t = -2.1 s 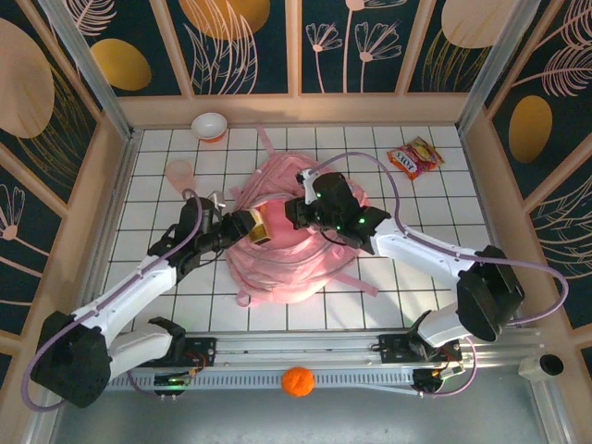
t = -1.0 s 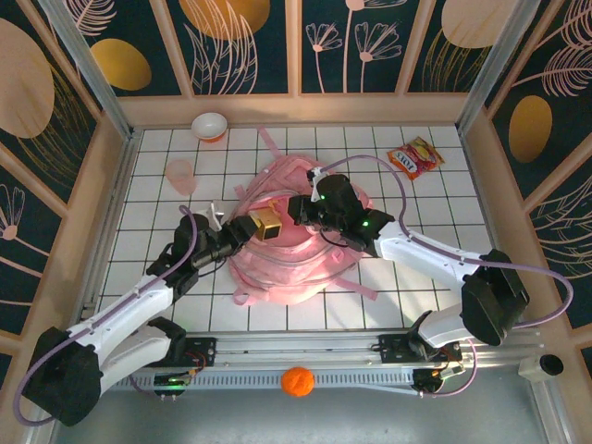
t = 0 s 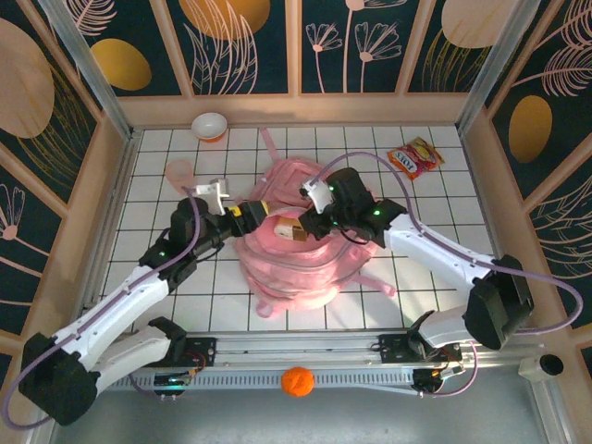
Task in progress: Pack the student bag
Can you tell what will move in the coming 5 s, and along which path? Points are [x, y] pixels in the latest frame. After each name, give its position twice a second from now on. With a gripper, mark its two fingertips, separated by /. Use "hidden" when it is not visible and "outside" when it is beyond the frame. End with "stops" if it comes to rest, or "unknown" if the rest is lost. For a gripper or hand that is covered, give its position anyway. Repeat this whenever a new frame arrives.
pink backpack: [304, 233] [320, 242] [322, 242] [322, 242] [322, 242] [323, 243] [325, 243] [329, 240] stops
small gold and white carton: [290, 229] [310, 246] hidden hidden hidden hidden hidden hidden hidden hidden hidden
robot's left gripper: [247, 208]/[265, 205] [247, 209]/[261, 231] [264, 222]/[264, 246] [272, 237]/[269, 253] [269, 231]/[269, 251] [270, 245]/[270, 246] [266, 244]/[267, 258] [275, 232]/[276, 253] [284, 246]/[284, 250] [282, 260]/[282, 260] [292, 269]/[292, 270]
robot's right gripper: [300, 219]/[301, 218] [321, 237]/[330, 223] [300, 244]/[303, 242] [311, 243]/[320, 239] [320, 237]/[335, 243] [304, 272]/[313, 283] [310, 257]/[312, 261] [323, 251]/[323, 251] [323, 248]/[323, 248] [322, 248]/[322, 248] [316, 242]/[316, 242]

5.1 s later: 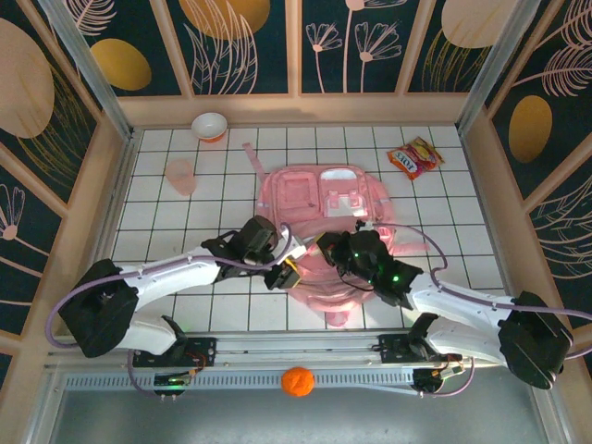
pink backpack: [325, 237] [324, 235] [325, 235] [322, 238] [317, 239] [314, 237] [312, 235] [308, 233] [303, 231] stops
robot's left gripper: [295, 271]/[300, 278] [284, 232]/[291, 262] [295, 241]/[293, 264] [296, 252]/[296, 252] [293, 256]/[293, 256] [297, 253]/[298, 253] [298, 251]/[298, 252] [293, 245]/[293, 245] [280, 233]/[285, 252] [298, 249]/[298, 251] [300, 249]/[300, 249]
robot's right gripper: [316, 241]/[316, 241] [324, 243]/[324, 243] [326, 246]/[326, 246] [329, 235]/[329, 235] [337, 219]/[345, 221] [309, 266]/[319, 260] [309, 257]/[313, 255] [319, 248]/[319, 248] [313, 251]/[313, 251] stops

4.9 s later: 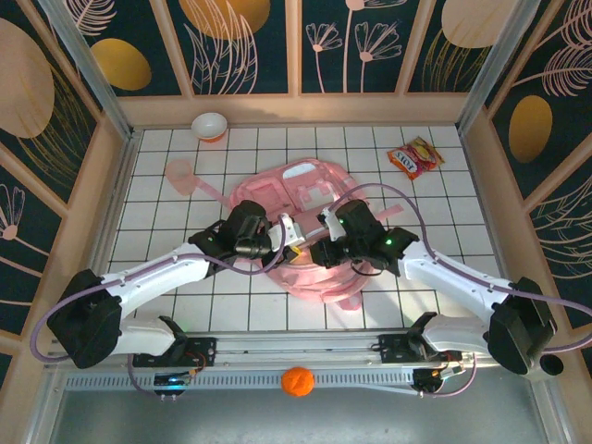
pink backpack: [302, 229] [300, 228] [297, 230] [295, 231] [294, 232] [290, 234] [289, 235] [289, 235] [289, 237] [289, 240] [287, 242]
robot's left gripper: [300, 249]/[300, 250] [290, 243]/[290, 243] [280, 231]/[285, 251] [301, 238]/[305, 256] [298, 244]/[298, 245] [279, 240]/[280, 250] [306, 230]/[310, 251] [308, 244]/[308, 244] [307, 248]/[307, 249] [304, 248]/[303, 249] [293, 262]/[293, 263]
robot's right gripper: [311, 254]/[315, 253] [320, 246]/[320, 246] [316, 253]/[316, 253] [315, 254]/[315, 254] [317, 251]/[317, 251] [322, 249]/[322, 249] [320, 250]/[320, 250] [325, 248]/[325, 248] [334, 242]/[334, 242] [330, 239]/[332, 237] [339, 240]/[355, 218]

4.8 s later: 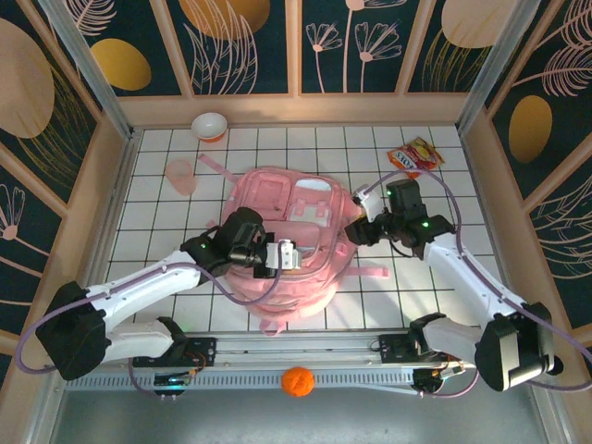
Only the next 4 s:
robot's left gripper: [296, 259]/[296, 260] [293, 262]/[293, 263] [294, 262]/[294, 263] [289, 234]/[293, 254] [208, 175]/[245, 192] [142, 219]/[177, 208] [156, 210]/[189, 204] [152, 205]/[185, 198] [153, 205]/[186, 198]
robot's right gripper: [345, 230]/[353, 223] [321, 261]/[333, 230] [323, 250]/[330, 231] [349, 218]/[373, 198] [395, 201]/[428, 199] [398, 209]/[428, 212] [380, 209]/[411, 206] [397, 197]/[428, 199] [397, 198]/[428, 200]

